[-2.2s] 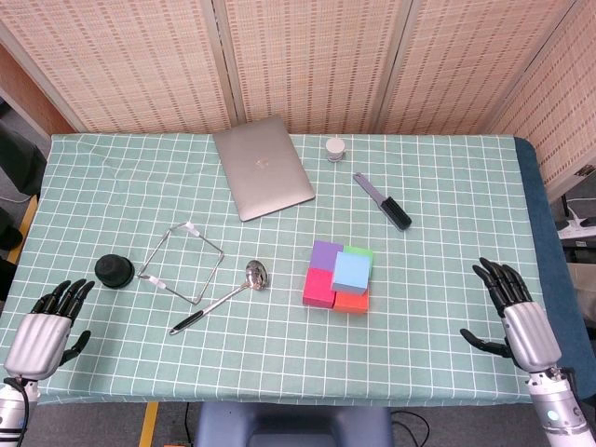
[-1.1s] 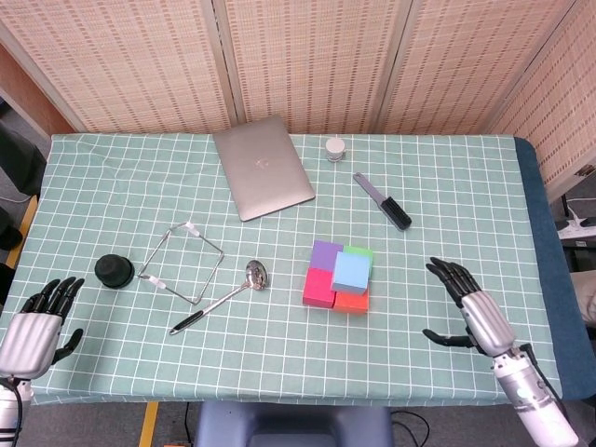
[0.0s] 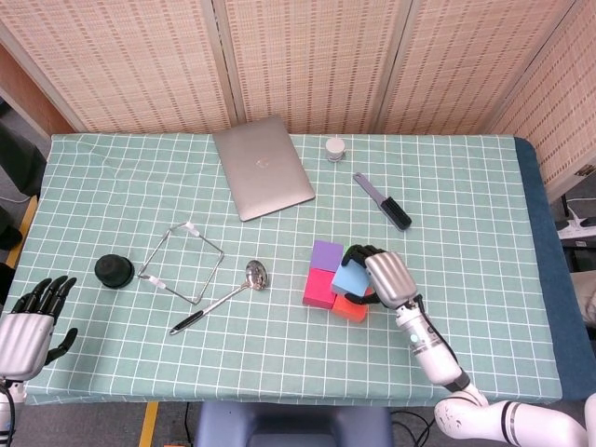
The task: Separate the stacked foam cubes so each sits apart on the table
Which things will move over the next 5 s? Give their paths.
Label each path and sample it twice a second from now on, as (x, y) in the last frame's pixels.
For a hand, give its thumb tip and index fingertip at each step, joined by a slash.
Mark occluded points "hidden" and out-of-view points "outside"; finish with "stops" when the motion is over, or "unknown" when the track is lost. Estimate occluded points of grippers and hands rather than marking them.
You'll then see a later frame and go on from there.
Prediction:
light blue foam cube: (352, 277) (380, 274) (435, 301) (427, 294) (419, 291) stops
orange foam cube: (352, 302) (354, 300) (354, 300) (354, 300) (354, 300) (354, 300) (354, 300) (354, 300) (355, 300) (353, 313) (350, 334)
left robot hand: (75, 329)/(75, 277) (75, 329)/(75, 277) (83, 332)/(86, 281) stops
right robot hand: (346, 295)/(343, 264) (372, 291)/(374, 266) (428, 318)/(428, 293) (428, 321)/(421, 265) (406, 332)/(396, 271) (379, 338)/(362, 281) (367, 334)/(350, 287) (362, 329)/(350, 292) (361, 321)/(359, 304) (360, 326)/(364, 320) (358, 338)/(362, 334)

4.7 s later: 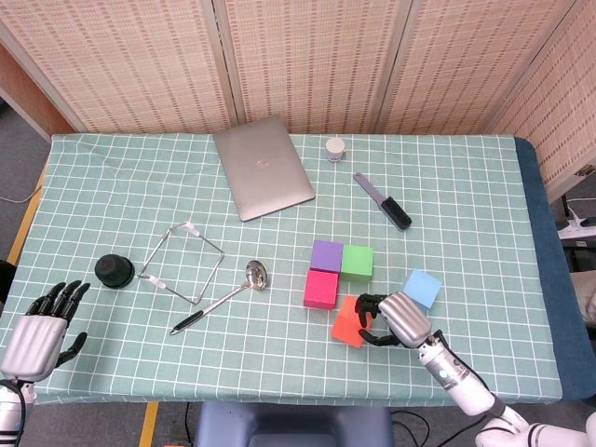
orange foam cube: (352, 321) (348, 342) stops
pink-red foam cube: (320, 290) (320, 290) (320, 290) (320, 290) (320, 290) (320, 290) (319, 289) (290, 312) (283, 318) (273, 311) (271, 310)
right robot hand: (359, 332)/(364, 326) (357, 343)/(360, 339) (343, 319)/(325, 280) (328, 314)/(302, 269) (340, 314)/(303, 271) (333, 305)/(299, 275) (333, 306)/(302, 277) (307, 329)/(275, 298) (301, 333)/(268, 302) (312, 302)/(287, 254) (315, 281)/(297, 232)

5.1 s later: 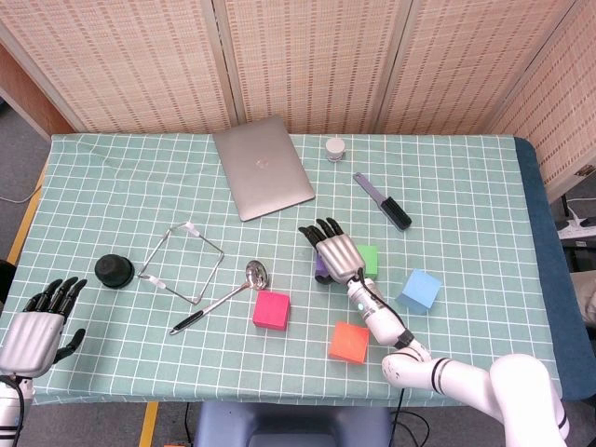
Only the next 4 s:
purple foam cube: (331, 260) (329, 259) (329, 259) (329, 259) (331, 252) (310, 258) (300, 269) (295, 266) (295, 266)
right robot hand: (316, 277)/(299, 229) (315, 271)/(304, 238) (301, 277)/(292, 252) (319, 271)/(305, 224) (320, 266)/(315, 239) (303, 274)/(297, 247) (301, 285)/(288, 250) (340, 289)/(327, 237) (426, 318)/(425, 264)

